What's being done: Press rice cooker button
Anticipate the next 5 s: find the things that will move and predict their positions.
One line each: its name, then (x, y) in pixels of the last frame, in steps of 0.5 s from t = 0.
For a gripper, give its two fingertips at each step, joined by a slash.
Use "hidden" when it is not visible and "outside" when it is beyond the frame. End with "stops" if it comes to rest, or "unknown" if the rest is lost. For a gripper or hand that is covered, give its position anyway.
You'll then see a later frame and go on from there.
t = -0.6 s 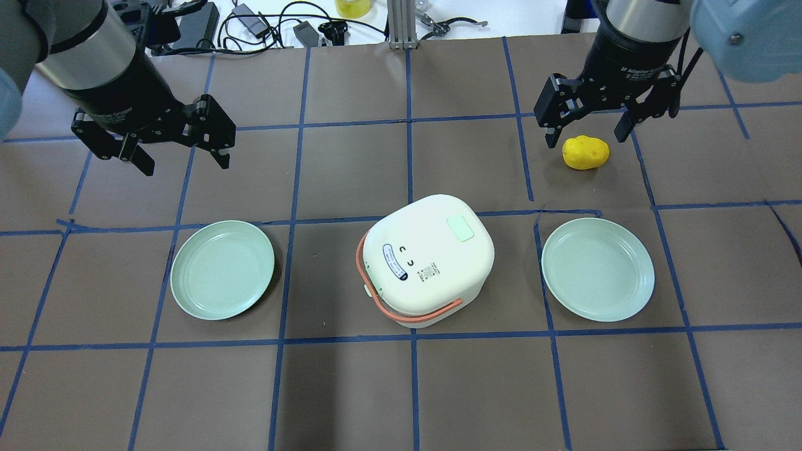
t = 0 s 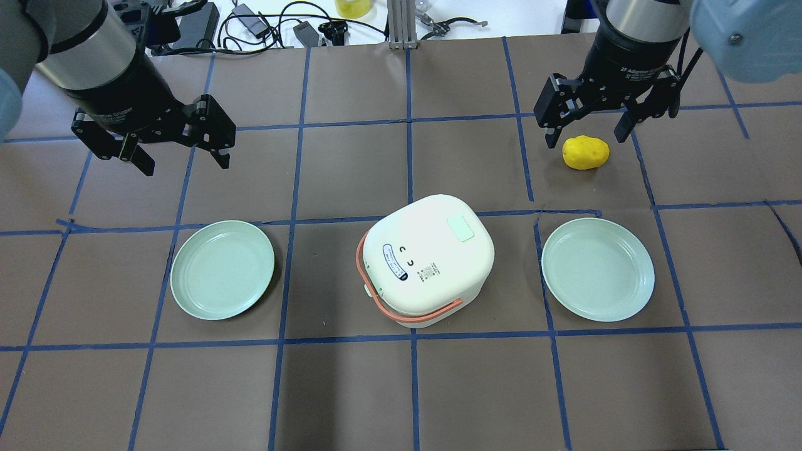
robot's right gripper: (552, 142)/(617, 137) (554, 141)/(618, 135) (554, 140)/(619, 134) (551, 138)/(617, 133) (541, 141)/(584, 139) (515, 164)/(520, 164) (479, 191)/(479, 191) (468, 210)/(468, 210) (461, 225)/(461, 225) (461, 231)/(461, 231) (461, 233)/(461, 233)

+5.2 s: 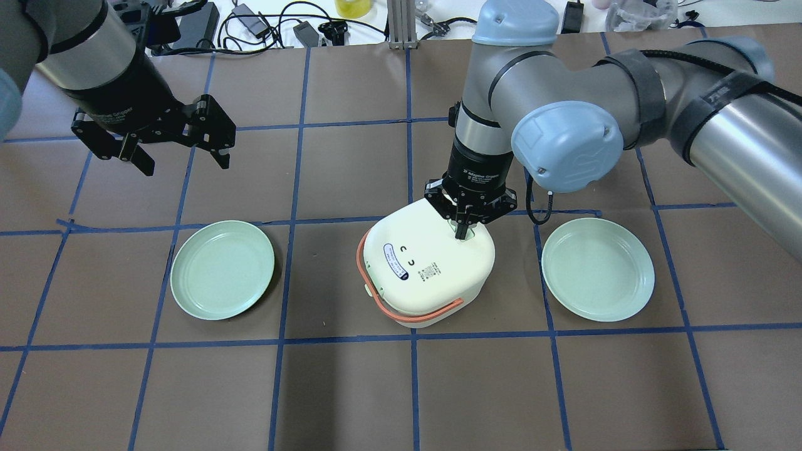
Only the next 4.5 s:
white rice cooker lid: (429, 254) (421, 250) (413, 245) (400, 243) (378, 249) stops
robot's right gripper: (461, 234)/(461, 234) (461, 230)/(461, 230) (458, 198)/(459, 199) (443, 160)/(489, 172) (474, 146)/(540, 152) (522, 131)/(590, 131) (546, 137)/(616, 130) (548, 141)/(618, 134) (546, 139)/(616, 134) (556, 130)/(627, 129)

